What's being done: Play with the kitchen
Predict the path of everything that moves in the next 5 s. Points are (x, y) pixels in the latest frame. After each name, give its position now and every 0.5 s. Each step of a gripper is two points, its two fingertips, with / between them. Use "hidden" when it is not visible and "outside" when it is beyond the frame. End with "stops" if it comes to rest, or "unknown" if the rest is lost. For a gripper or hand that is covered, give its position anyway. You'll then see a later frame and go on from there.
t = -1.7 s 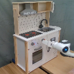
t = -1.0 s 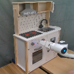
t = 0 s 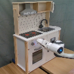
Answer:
gripper: (37, 41)/(40, 44) (37, 41)/(40, 45) (37, 42)/(39, 47) (37, 43)/(39, 48) (37, 42)/(38, 48) (35, 42)/(36, 48) (33, 41)/(34, 47) (33, 42)/(33, 45) (33, 44)/(33, 44) stops

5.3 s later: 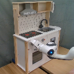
gripper: (33, 43)/(33, 43) (33, 43)/(33, 43) (33, 43)/(33, 43) (33, 43)/(33, 43) (33, 43)/(33, 43) (33, 43)/(33, 43) (33, 43)/(33, 43) (33, 44)/(33, 44) (30, 45)/(35, 42) (30, 45)/(35, 43) (32, 46)/(37, 44)

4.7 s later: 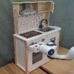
gripper: (30, 45)/(35, 43) (33, 46)/(38, 44) (36, 46)/(41, 44) (39, 43)/(44, 42) (41, 37)/(47, 36) (45, 31)/(50, 31) (49, 25)/(54, 26) (53, 19)/(58, 22) (57, 14)/(61, 18) (59, 12)/(63, 17) (62, 11)/(65, 17)

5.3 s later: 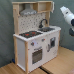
white microwave door with gray handle: (52, 7) (52, 7) (52, 7) (52, 7) (52, 7) (52, 7) (52, 7) (52, 7) (52, 7) (51, 7) (49, 7)
gripper: (63, 11)/(67, 17) (65, 11)/(67, 17) (65, 9)/(66, 16) (64, 7)/(65, 14) (63, 6)/(64, 13) (61, 5)/(62, 12) (59, 5)/(60, 11) (59, 6)/(59, 10) (58, 8)/(58, 8) (55, 8)/(55, 8) (51, 7)/(51, 7)

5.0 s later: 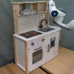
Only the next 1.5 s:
white microwave door with gray handle: (49, 7) (47, 7) (46, 7) (45, 7)
gripper: (51, 7)/(51, 7) (48, 7)/(48, 7) (45, 7)/(45, 7) (43, 7)/(43, 7)

